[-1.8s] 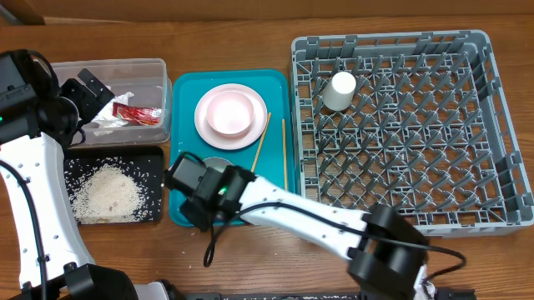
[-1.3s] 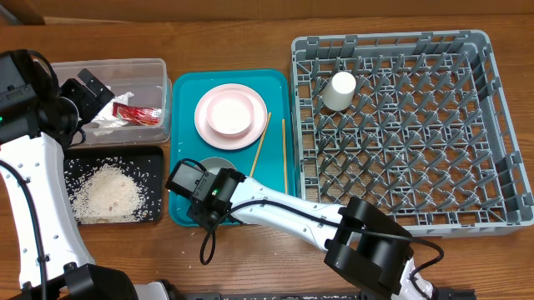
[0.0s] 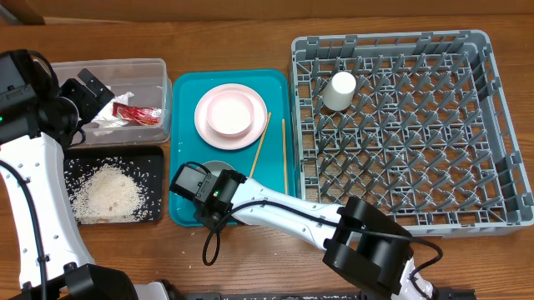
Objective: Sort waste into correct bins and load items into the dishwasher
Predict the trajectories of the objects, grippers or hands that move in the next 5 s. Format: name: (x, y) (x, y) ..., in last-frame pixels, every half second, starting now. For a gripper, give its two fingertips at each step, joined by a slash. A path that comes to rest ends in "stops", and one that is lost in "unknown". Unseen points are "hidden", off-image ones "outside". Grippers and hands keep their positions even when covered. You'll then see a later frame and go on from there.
grey bowl: (216, 185) (232, 187) hidden (303, 135) (312, 160) (321, 184) (324, 193) (324, 194) (323, 195) (325, 195) (328, 194)
robot's right gripper: (214, 214)/(221, 205) (213, 204)/(213, 204) (228, 146)/(228, 146) (299, 123)/(300, 123) (329, 154)/(329, 154) (334, 181)/(334, 181) (344, 181)/(343, 183) (390, 163)/(391, 167) (383, 114)/(389, 117) (302, 174)/(303, 174) (321, 205)/(325, 204)

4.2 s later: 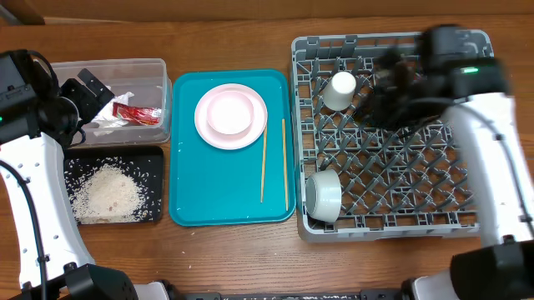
robot's right gripper: (345, 124)/(348, 124) (297, 188)/(299, 188) (338, 206)/(343, 206) (266, 172)/(303, 171) (261, 175)/(297, 174) (261, 175)/(297, 174) (261, 175)/(297, 174) (261, 175)/(297, 174) (261, 175)/(297, 174) (258, 170)/(293, 168) (255, 155)/(280, 153)

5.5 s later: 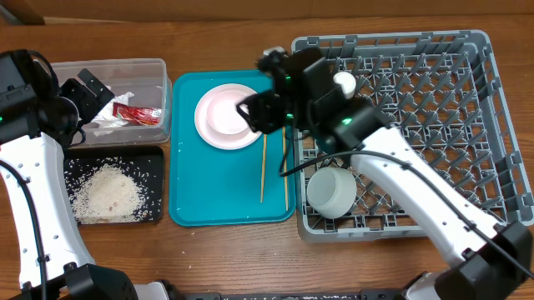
small pink bowl: (230, 112) (230, 112) (230, 112) (230, 112) (231, 112) (233, 103) (252, 94) (297, 107) (332, 124) (343, 131) (355, 132)
robot's right gripper: (236, 107)/(259, 97) (204, 129)/(222, 109) (213, 135)/(224, 120) (220, 138)/(227, 128) (227, 135)/(231, 129) (229, 129)/(229, 129) (248, 87)/(249, 87) (340, 83)/(340, 83) (336, 108)/(336, 108) (352, 110)/(355, 115) (391, 111)/(396, 122)

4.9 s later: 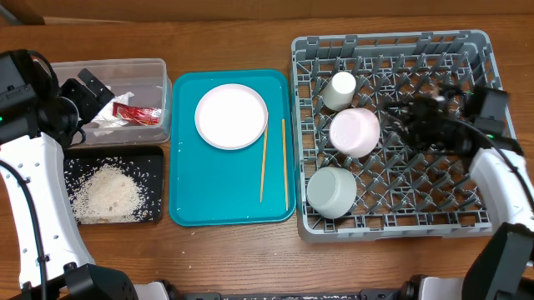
pink plate: (231, 117) (231, 117) (231, 117) (230, 120) (226, 127) (218, 138) (218, 138) (218, 138) (218, 138) (219, 142) (244, 112)
robot's right gripper: (383, 108)/(387, 118) (381, 90)/(391, 98) (254, 111)/(273, 104) (216, 135)/(232, 125) (210, 160)/(224, 150) (207, 166)/(220, 156) (237, 110)/(254, 102) (244, 126)/(258, 120) (244, 134)/(255, 129) (253, 134)/(253, 133) (264, 105)/(264, 105)

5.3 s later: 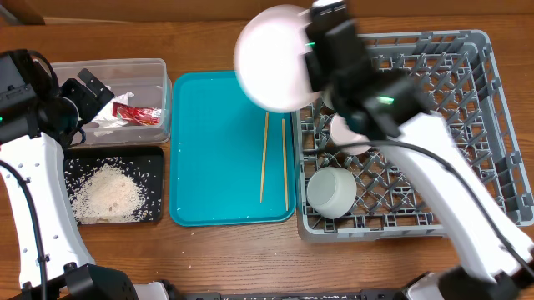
pink plate: (279, 58) (411, 77) (415, 96) (399, 93) (393, 80) (394, 83) (388, 88) stops
robot's right gripper: (338, 46)/(338, 46) (470, 70)/(470, 70) (465, 89)/(465, 89) (446, 87)/(446, 87) (441, 71)/(442, 71) (436, 65)/(436, 65) (422, 67)/(431, 63) (376, 63)/(391, 55) (266, 102)/(285, 93) (222, 135)/(262, 127) (249, 147)/(262, 147)

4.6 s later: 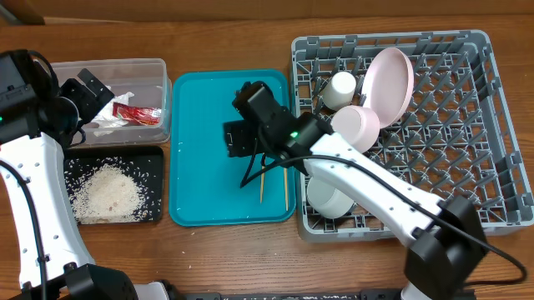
wooden chopstick: (264, 157) (262, 156) (260, 154) (257, 152) (291, 124) (312, 110) (313, 117) (315, 122) stops
robot's right gripper: (230, 138)/(255, 134) (254, 149)/(265, 149) (262, 154)/(267, 155) (258, 147)/(258, 147) (299, 98)/(299, 98) (312, 102)/(313, 102) (303, 104)/(317, 103) (246, 139)/(259, 136) (264, 154)/(280, 153) (269, 153)/(287, 154) (263, 160)/(276, 161)

